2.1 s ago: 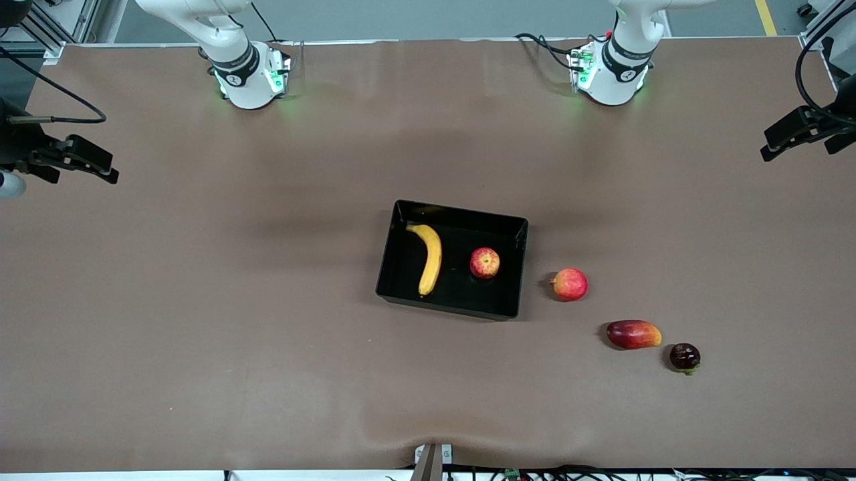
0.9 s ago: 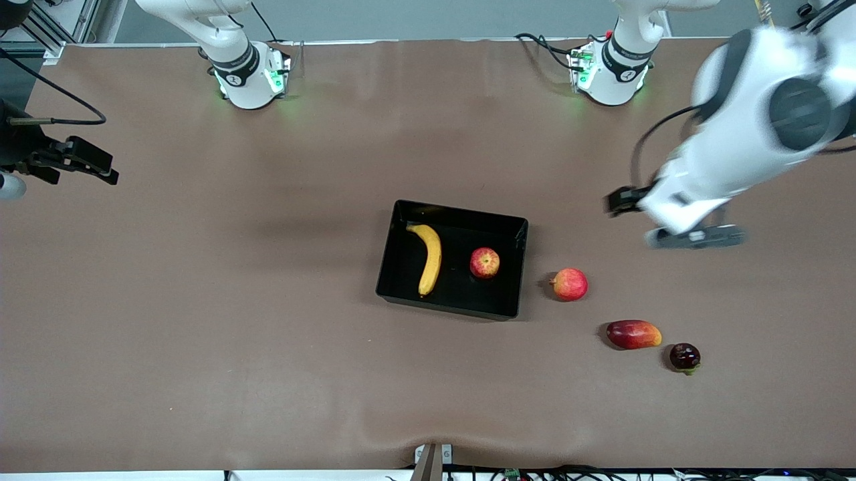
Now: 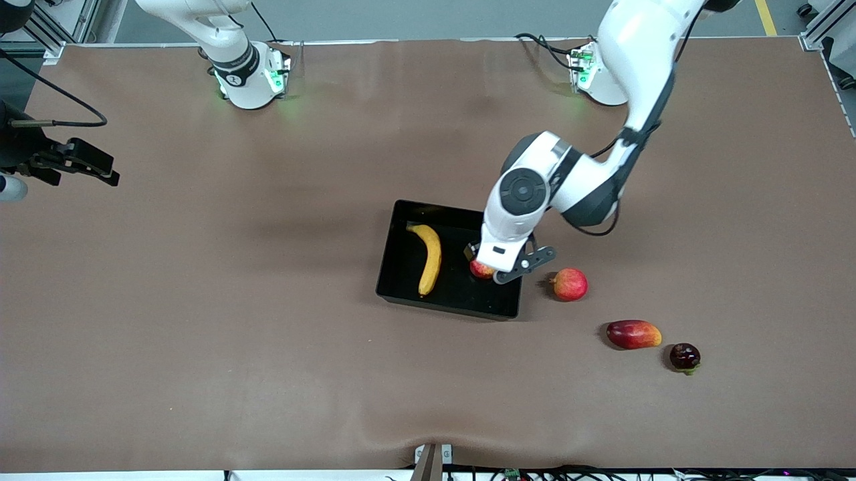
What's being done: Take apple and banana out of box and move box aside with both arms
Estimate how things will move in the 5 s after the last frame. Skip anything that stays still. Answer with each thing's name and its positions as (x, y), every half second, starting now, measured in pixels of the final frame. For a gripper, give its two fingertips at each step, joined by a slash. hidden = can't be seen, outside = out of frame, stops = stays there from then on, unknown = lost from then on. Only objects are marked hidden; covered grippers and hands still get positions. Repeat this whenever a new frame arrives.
red apple: (486, 263) hidden hidden (529, 276) (626, 280) (674, 287) (689, 297) stops
robot's left gripper: (479, 255)/(512, 238) (471, 270)/(502, 253) (471, 272)/(495, 259) (512, 278)/(541, 265) (626, 287)/(658, 276) (671, 296)/(698, 284) (685, 304)/(711, 294) (675, 306)/(709, 294) (622, 285)/(662, 280) (519, 262)/(559, 261) (450, 256)/(488, 257)
robot's right gripper: (62, 181)/(116, 181) (62, 181)/(116, 181) (62, 182)/(116, 183) (63, 183)/(116, 184) (64, 184)/(117, 184) (64, 184)/(118, 184) (70, 190)/(124, 190) (76, 194)/(129, 194) (79, 198)/(131, 197) (101, 211)/(154, 207) (189, 259)/(238, 249)

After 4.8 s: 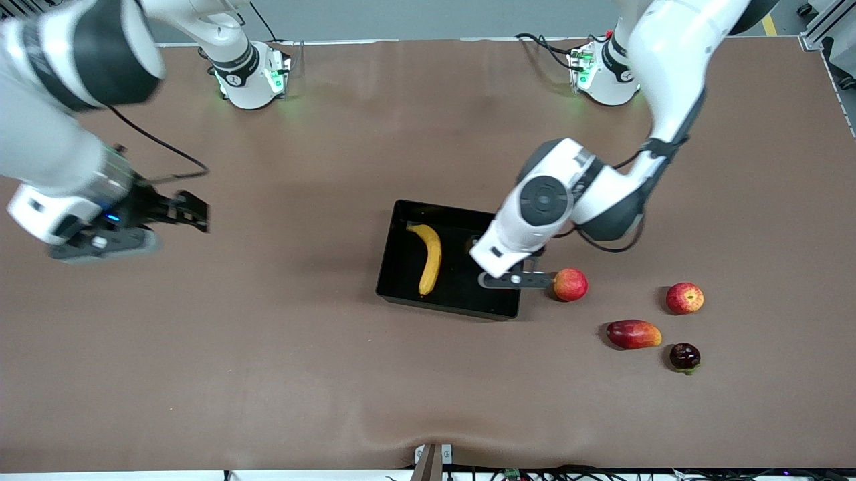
yellow banana: (429, 258) (429, 258) (429, 258) (427, 263) (472, 270) (561, 267) (628, 256) (633, 248) (629, 261) stops
black box: (452, 259) (452, 259) (452, 259) (451, 262) (451, 263) (451, 263) (451, 263) (451, 263) (450, 265) (448, 271) (410, 290)
robot's left gripper: (480, 254)/(519, 254) (437, 260)/(473, 262) (424, 259)/(452, 262) (424, 267)/(438, 269) (467, 274)/(485, 275) (582, 284)/(599, 280) (631, 259)/(647, 259) (636, 254)/(649, 261) (625, 269)/(638, 278) (648, 274)/(687, 293) (697, 252)/(749, 264)
robot's right gripper: (153, 236)/(204, 228) (198, 278)/(247, 267) (194, 323)/(241, 315) (187, 352)/(232, 347) (235, 343)/(279, 333) (309, 293)/(347, 278) (360, 244)/(397, 235) (372, 236)/(408, 232) (383, 244)/(403, 244) (388, 258)/(389, 258) (357, 275)/(358, 275)

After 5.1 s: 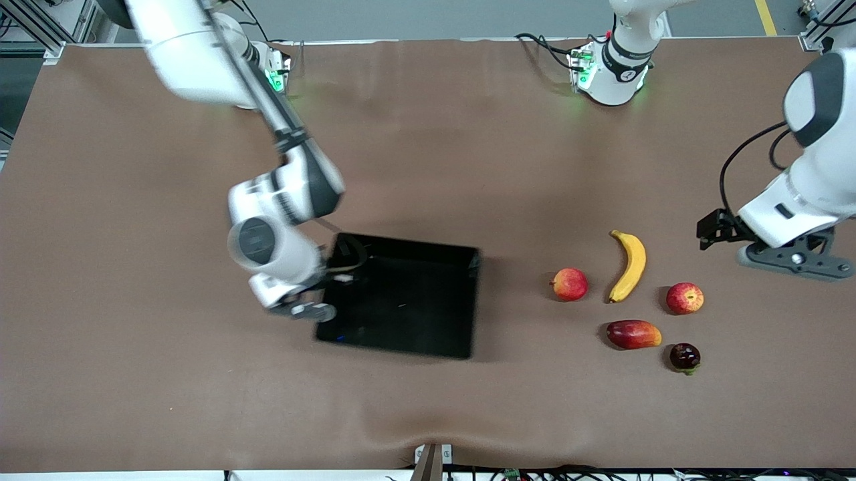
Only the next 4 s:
black box: (399, 295) (254, 327) (220, 320) (186, 312) (173, 309) stops
robot's left gripper: (704, 246)/(759, 256) (728, 211)/(791, 217) (748, 165)/(818, 168) (740, 146)/(804, 147) (733, 144)/(795, 146) (733, 146)/(795, 147) (743, 148)/(805, 147) stops
robot's right gripper: (332, 284)/(333, 284) (197, 310)/(198, 310) (127, 288)/(128, 288) (119, 294)/(120, 294) (99, 306)/(121, 307) (84, 317)/(125, 318) (88, 262)/(132, 263) (74, 212)/(123, 214) (65, 193)/(115, 195)

